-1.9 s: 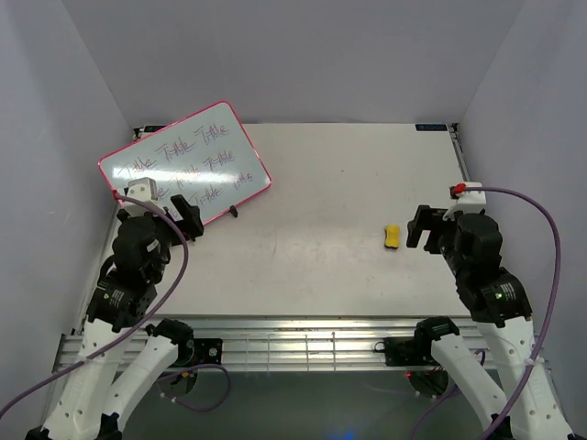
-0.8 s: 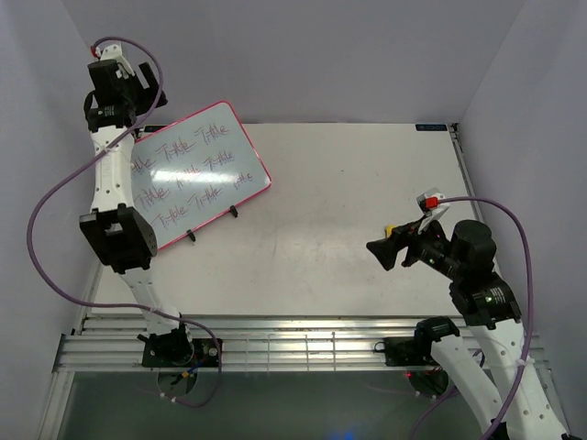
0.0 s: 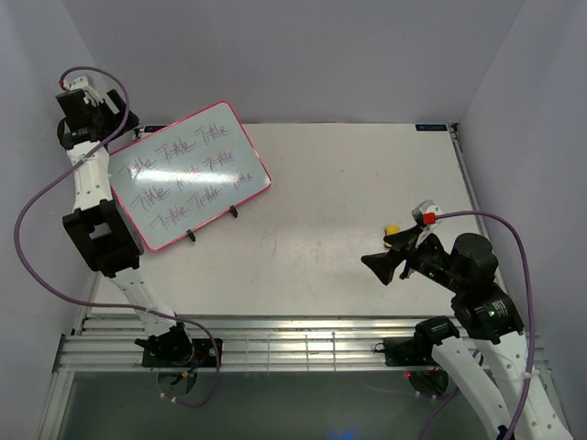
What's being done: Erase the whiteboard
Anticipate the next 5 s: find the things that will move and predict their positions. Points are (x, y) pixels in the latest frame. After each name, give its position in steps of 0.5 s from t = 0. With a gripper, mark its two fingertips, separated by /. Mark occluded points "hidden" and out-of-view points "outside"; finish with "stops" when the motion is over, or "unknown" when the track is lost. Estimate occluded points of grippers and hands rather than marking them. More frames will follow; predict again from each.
pink-framed whiteboard: (185, 175) (185, 175) (185, 175) (185, 175) (185, 175) (185, 174) (184, 176) (185, 175) (182, 162) (246, 152) (268, 209)
robot's left gripper: (112, 131)/(136, 118) (98, 198)/(120, 176) (114, 200)/(133, 184) (121, 194)/(136, 183) (136, 193)/(146, 186) (139, 188)/(144, 185) (141, 190)/(142, 189) (142, 186)/(142, 186) (139, 174)/(139, 174) (194, 151)/(194, 151) (220, 219)/(220, 219)
robot's right gripper: (362, 256)/(383, 237) (360, 262)/(380, 240) (361, 271)/(379, 245) (359, 276)/(375, 248) (357, 275)/(373, 248) (355, 276)/(369, 249) (355, 277)/(369, 249) (354, 277)/(369, 249) (354, 277)/(369, 249) (359, 251)/(383, 236) (380, 214)/(413, 215)

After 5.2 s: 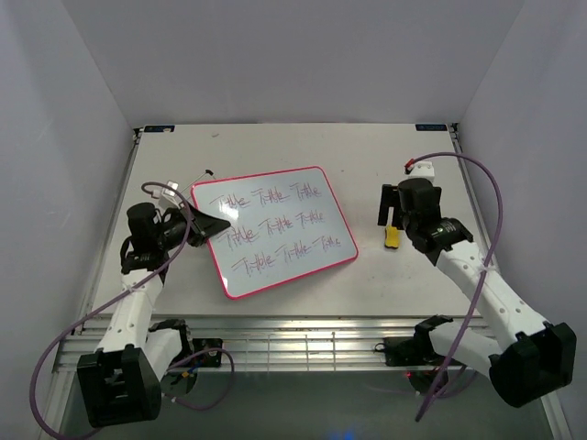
pink-framed whiteboard: (273, 231) (295, 256) (301, 263) (302, 264) (302, 264) (302, 265) (303, 267) stops
yellow eraser: (392, 236) (392, 236) (392, 236) (392, 236) (392, 236) (392, 236) (392, 236) (392, 236) (392, 236) (392, 236) (353, 232)
robot's left gripper: (228, 223)/(228, 223) (248, 237)/(248, 237) (254, 244)/(254, 244) (254, 245)/(254, 245) (254, 245)/(254, 245) (254, 246)/(255, 246) stops
robot's right gripper: (387, 211)/(419, 213) (388, 233)/(412, 235) (384, 233)/(403, 234) (385, 233)/(400, 234) (386, 236)/(398, 237) (386, 236)/(399, 237) (386, 237)/(400, 238) (387, 237)/(401, 238) (387, 236)/(401, 237) (388, 235)/(399, 236) (384, 229)/(394, 230)

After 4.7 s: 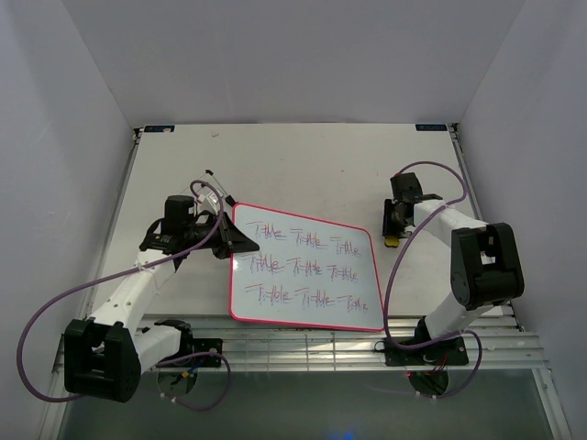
yellow eraser: (392, 236) (321, 228) (254, 218) (266, 231) (254, 238) (299, 240) (287, 228) (265, 228) (263, 235) (246, 230) (272, 232)
robot's right gripper: (387, 235)/(398, 236) (343, 226)/(353, 223) (253, 220)/(261, 213) (268, 238)/(277, 231) (245, 242)/(253, 233) (293, 239)/(302, 234) (304, 237)/(313, 233) (246, 228)/(255, 222) (272, 240)/(281, 233) (239, 230)/(247, 222) (265, 250)/(272, 241)

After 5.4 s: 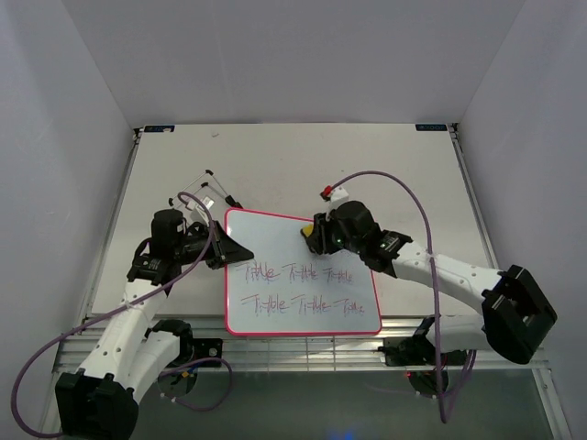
pink-framed whiteboard: (299, 275) (299, 275) (299, 274) (298, 272) (295, 269) (291, 264) stops
yellow eraser: (311, 237) (335, 244) (335, 249) (352, 249) (347, 244) (313, 238) (266, 246) (283, 264) (313, 255) (267, 254) (303, 255)
robot's left gripper: (252, 255)/(252, 255) (252, 255)/(252, 254) (250, 253)/(251, 252) (246, 253)/(248, 252) (241, 250)/(245, 248) (237, 247)/(241, 244) stops
robot's right gripper: (309, 242)/(317, 239) (341, 245)/(350, 244) (319, 253)/(326, 251) (349, 252)/(357, 252) (350, 247)/(359, 248) (297, 230)/(305, 228) (261, 253)/(269, 249) (271, 271)/(279, 266) (335, 259)/(343, 259) (254, 258)/(262, 253) (334, 258)/(342, 258)

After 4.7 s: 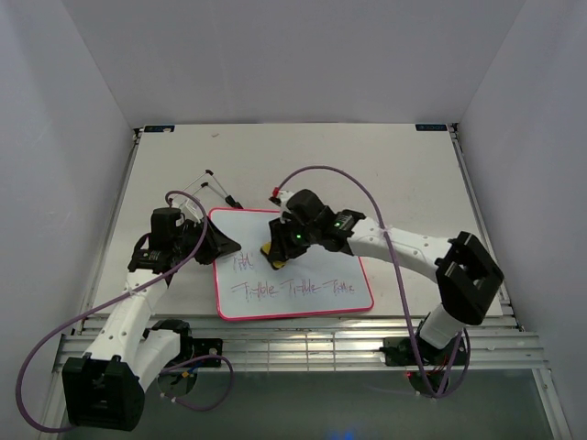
yellow eraser: (273, 256) (329, 255) (352, 256) (282, 261) (244, 267) (242, 267) (262, 263) (234, 272) (228, 275) (277, 274) (259, 285)
robot's right gripper: (272, 259)/(280, 255) (339, 259)/(347, 259) (350, 256)/(358, 257) (273, 263)/(282, 259) (236, 271)/(244, 265) (232, 273)/(240, 266) (275, 256)/(284, 252) (234, 268)/(243, 262) (217, 277)/(225, 270) (290, 271)/(299, 267) (239, 290)/(248, 284)

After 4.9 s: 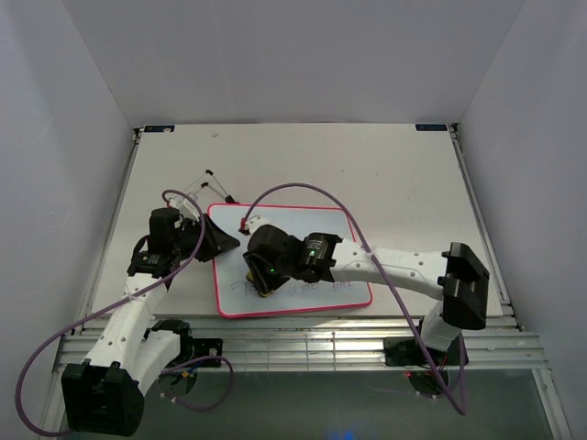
yellow eraser: (260, 284) (253, 287) (309, 285) (250, 291) (240, 263) (245, 244) (253, 252) (252, 267) (224, 271) (254, 257) (305, 267)
robot's right gripper: (256, 285)/(264, 279) (226, 293)/(234, 285) (320, 285)/(330, 281) (238, 293)/(246, 287) (235, 260)/(244, 254) (251, 242)/(260, 238) (245, 247)/(254, 242) (248, 270)/(256, 265) (218, 272)/(228, 267) (245, 259)/(255, 255) (336, 266)/(346, 265)

